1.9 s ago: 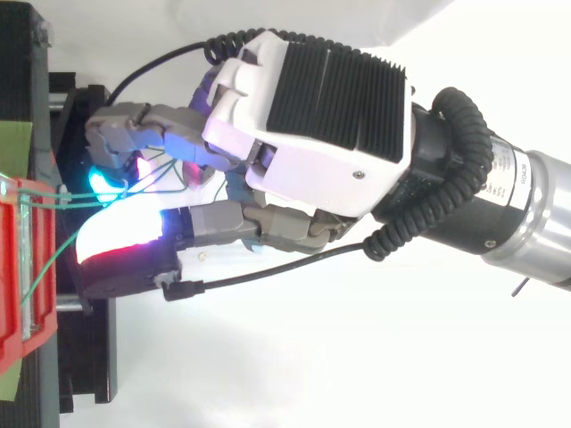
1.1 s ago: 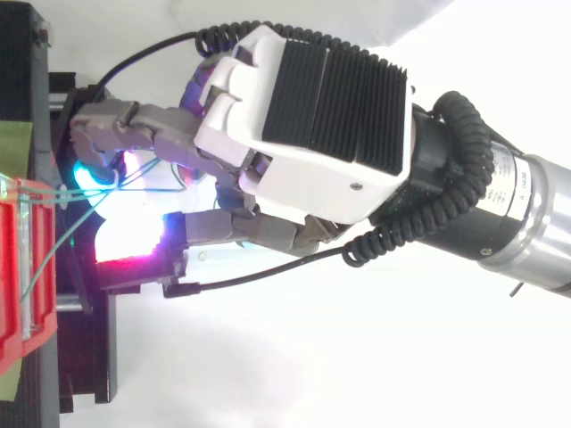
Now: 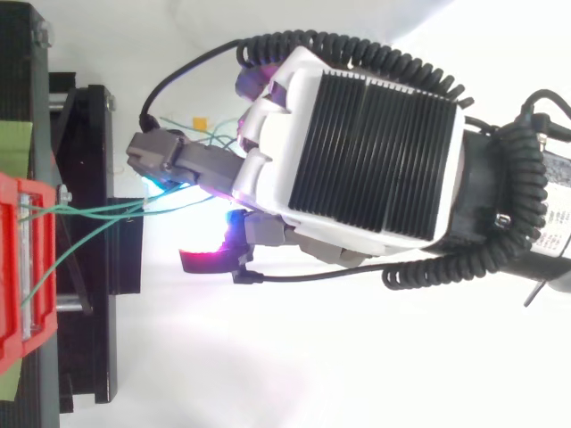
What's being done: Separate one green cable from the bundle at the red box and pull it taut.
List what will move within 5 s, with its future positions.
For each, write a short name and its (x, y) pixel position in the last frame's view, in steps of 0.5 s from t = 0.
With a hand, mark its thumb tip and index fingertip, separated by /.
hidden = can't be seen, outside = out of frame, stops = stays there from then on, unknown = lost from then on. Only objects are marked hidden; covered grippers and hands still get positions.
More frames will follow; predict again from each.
green cable: (161, 195) (168, 216) (176, 209) (174, 212) (170, 230) (180, 230) (181, 229) (176, 233) (180, 234) (186, 235) (196, 211)
green cable: (170, 209) (176, 226) (183, 215) (184, 219) (185, 241) (193, 241) (192, 246) (189, 256) (193, 260) (198, 264) (206, 238)
green cable: (189, 185) (201, 209) (211, 200) (216, 209) (220, 236) (229, 236) (231, 240) (229, 250) (233, 255) (238, 259) (245, 225)
small yellow rubber band: (145, 202) (160, 214) (165, 211) (161, 214) (170, 233) (180, 237) (174, 240) (164, 244) (161, 247) (160, 251) (171, 230)
white and grey robot hand: (178, 234)/(149, 189) (199, 250)/(170, 200) (227, 222)/(213, 165) (235, 226)/(223, 166) (244, 259)/(219, 204) (264, 255)/(236, 205) (267, 264)/(234, 217) (262, 282)/(227, 233) (263, 292)/(230, 237) (267, 300)/(234, 240) (290, 251)/(263, 196)

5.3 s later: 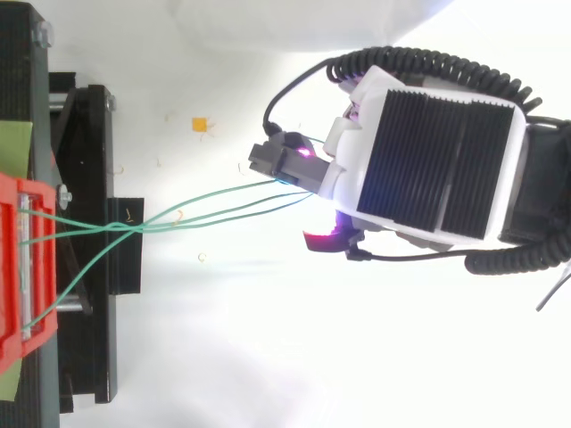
green cable: (203, 197) (203, 180) (201, 182) (205, 177) (209, 173) (216, 174) (222, 179) (223, 185) (217, 191) (213, 196) (216, 207)
green cable: (211, 223) (211, 205) (210, 210) (214, 200) (217, 193) (223, 189) (229, 195) (231, 205) (226, 222) (222, 240) (226, 257)
green cable: (250, 204) (249, 177) (248, 179) (251, 171) (254, 164) (260, 166) (267, 172) (268, 182) (264, 199) (261, 216) (266, 234)
small yellow rubber band: (178, 218) (176, 197) (170, 201) (166, 195) (165, 192) (169, 190) (176, 192) (180, 198) (177, 210) (173, 221) (174, 233)
white and grey robot hand: (303, 222)/(280, 169) (316, 172)/(318, 118) (332, 155)/(334, 102) (349, 141)/(345, 87) (354, 129)/(349, 69) (366, 129)/(362, 70) (379, 144)/(373, 87) (384, 160)/(378, 105) (372, 191)/(365, 135) (359, 225)/(349, 166) (357, 261)/(333, 198)

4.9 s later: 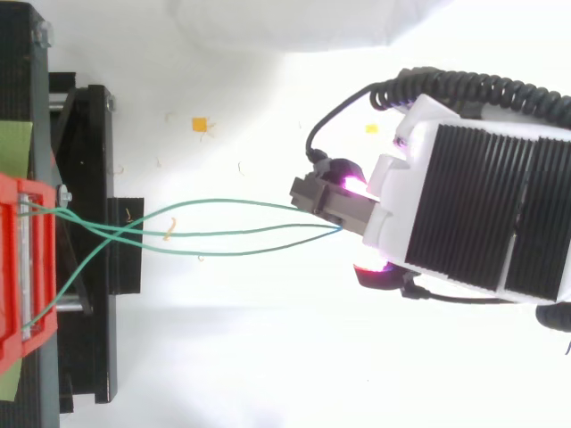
green cable: (214, 200) (226, 237) (226, 244) (215, 258) (192, 261) (182, 258) (172, 255) (167, 252) stops
green cable: (223, 253) (236, 272) (235, 292) (224, 314) (200, 308) (189, 297) (178, 285) (174, 286) (178, 279) (175, 282) (173, 286)
green cable: (263, 228) (276, 255) (276, 279) (266, 299) (246, 288) (240, 291) (235, 294) (229, 296) (231, 285) (232, 292) (233, 299)
small yellow rubber band: (170, 229) (192, 250) (192, 266) (171, 278) (117, 252) (88, 243) (58, 235) (58, 242) stops
white and grey robot hand: (353, 253)/(332, 187) (372, 291)/(339, 241) (378, 321)/(339, 269) (362, 349)/(320, 295) (319, 346)/(277, 292) (295, 348)/(250, 292) (270, 350)/(223, 292) (259, 353)/(214, 294) (265, 337)/(221, 282) (260, 349)/(222, 299) (256, 361)/(224, 315)

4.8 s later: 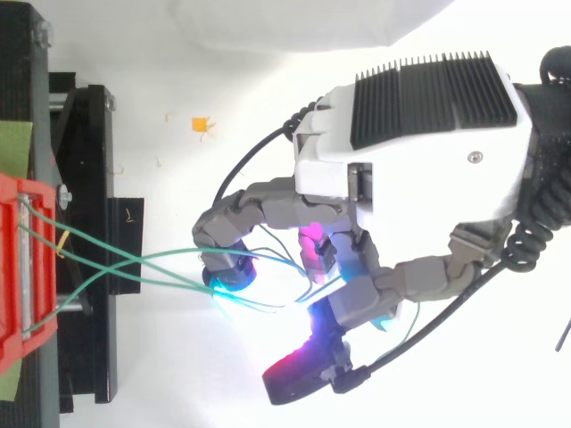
green cable: (167, 253) (166, 254) (170, 262) (171, 264) (174, 265) (185, 264) (189, 264) (189, 262) (189, 256) (186, 246) (187, 242)
green cable: (173, 285) (173, 287) (173, 299) (173, 301) (161, 315) (104, 367) (146, 359) (117, 368) (117, 359) (128, 357) (129, 351)
green cable: (232, 297) (235, 301) (237, 310) (241, 313) (241, 313) (240, 312) (241, 312) (241, 309) (238, 301) (239, 286) (236, 284)
small yellow rubber band: (62, 243) (62, 243) (94, 256) (97, 258) (99, 273) (74, 319) (95, 320) (87, 325) (90, 323) (93, 320) (97, 317)
white and grey robot hand: (257, 358)/(223, 312) (254, 365)/(226, 319) (255, 407)/(231, 332) (220, 368)/(231, 333) (235, 365)/(231, 334) (211, 350)/(232, 333) (228, 358)/(233, 333) (241, 386)/(234, 333) (232, 350)/(229, 320) (236, 338)/(224, 296) (244, 334)/(226, 287)

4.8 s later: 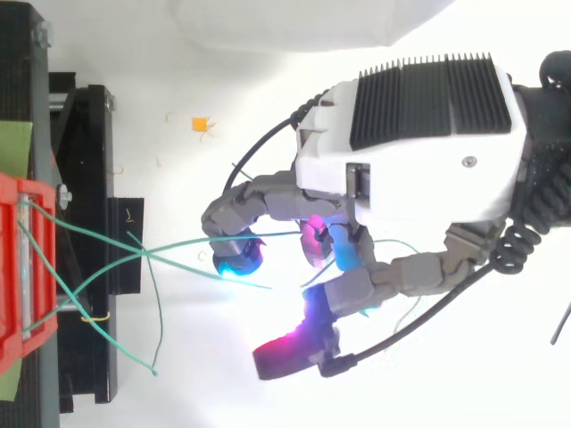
green cable: (187, 243) (185, 241) (184, 236) (183, 231) (183, 230) (183, 233) (180, 233) (182, 232) (182, 230) (176, 220) (145, 189)
green cable: (128, 353) (131, 347) (137, 344) (139, 339) (139, 336) (137, 337) (144, 319) (142, 317) (143, 317) (143, 316) (135, 330)
green cable: (238, 282) (234, 287) (232, 284) (230, 284) (228, 286) (227, 288) (170, 282) (162, 284) (152, 273) (158, 272) (158, 289)
small yellow rubber band: (95, 318) (100, 315) (102, 313) (104, 311) (104, 310) (104, 310) (113, 300) (114, 298) (114, 297) (114, 297) (104, 306)
white and grey robot hand: (249, 336)/(227, 288) (237, 332)/(225, 286) (233, 324)/(223, 281) (239, 361)/(226, 275) (241, 377)/(228, 274) (235, 339)/(225, 278) (293, 343)/(230, 275) (249, 371)/(232, 276) (250, 337)/(228, 274) (239, 316)/(214, 256) (179, 271)/(148, 210)

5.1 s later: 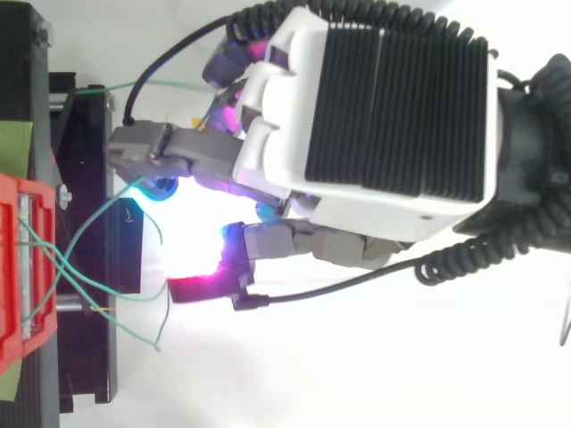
green cable: (138, 182) (115, 171) (120, 165) (187, 182) (235, 196) (230, 209) (230, 240) (233, 267) (233, 277) (233, 285) (233, 292)
green cable: (133, 333) (140, 312) (137, 309) (149, 316) (146, 327) (148, 329) (147, 336) (152, 331) (150, 343) (152, 347) (151, 352)
green cable: (157, 293) (148, 276) (159, 276) (164, 275) (172, 284) (161, 280) (167, 292) (165, 296) (169, 302) (172, 305) (173, 307)
small yellow rubber band: (102, 309) (109, 297) (111, 295) (116, 296) (114, 302) (113, 304) (110, 307) (112, 308) (110, 312) (108, 314) (106, 316)
white and grey robot hand: (164, 260)/(132, 200) (118, 219)/(100, 171) (124, 197)/(116, 153) (198, 202)/(180, 152) (250, 207)/(227, 156) (257, 226)/(237, 169) (269, 261)/(250, 201) (288, 293)/(269, 235) (289, 311)/(269, 260) (292, 321)/(274, 279) (295, 330)/(279, 296)

